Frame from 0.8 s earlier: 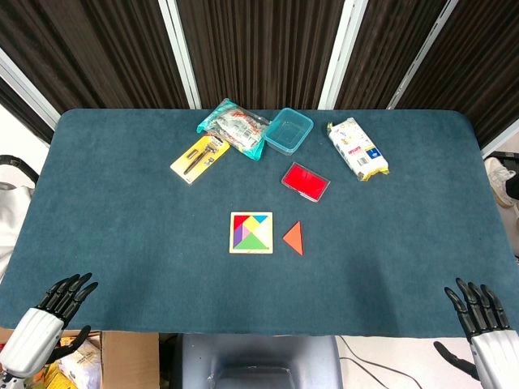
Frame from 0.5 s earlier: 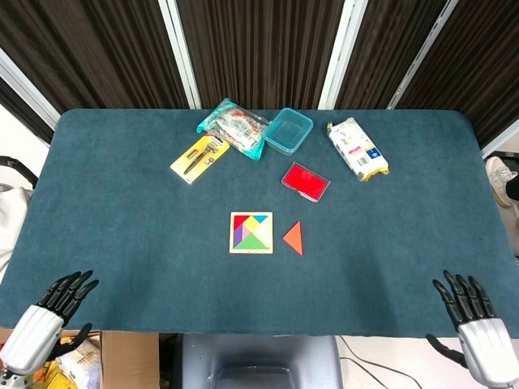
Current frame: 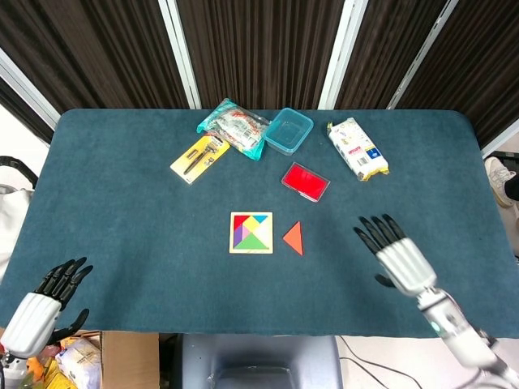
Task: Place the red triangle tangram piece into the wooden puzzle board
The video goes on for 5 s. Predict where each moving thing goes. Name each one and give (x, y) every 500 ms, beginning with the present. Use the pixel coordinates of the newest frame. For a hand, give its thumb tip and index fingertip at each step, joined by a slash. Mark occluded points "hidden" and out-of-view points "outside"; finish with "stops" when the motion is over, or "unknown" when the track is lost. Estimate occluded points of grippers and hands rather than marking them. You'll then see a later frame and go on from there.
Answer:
red triangle tangram piece: (294, 238) (294, 238) (294, 238) (294, 239) (298, 243) (296, 241) (284, 231) hidden hidden hidden hidden
left robot hand: (87, 310)/(92, 267) (84, 300)/(88, 257) (82, 300)/(85, 256) (80, 300)/(83, 256) (79, 301)/(82, 257) (79, 301)/(82, 257) (78, 301)/(80, 256) stops
right robot hand: (376, 276)/(354, 229) (327, 237)/(308, 213) (307, 235)/(291, 212) (291, 234)/(278, 211) (288, 232)/(276, 211) (287, 228)/(276, 207) (275, 217)/(265, 194) (261, 212)/(252, 189) (252, 215)/(243, 191) (250, 217)/(241, 194) (251, 219)/(242, 195)

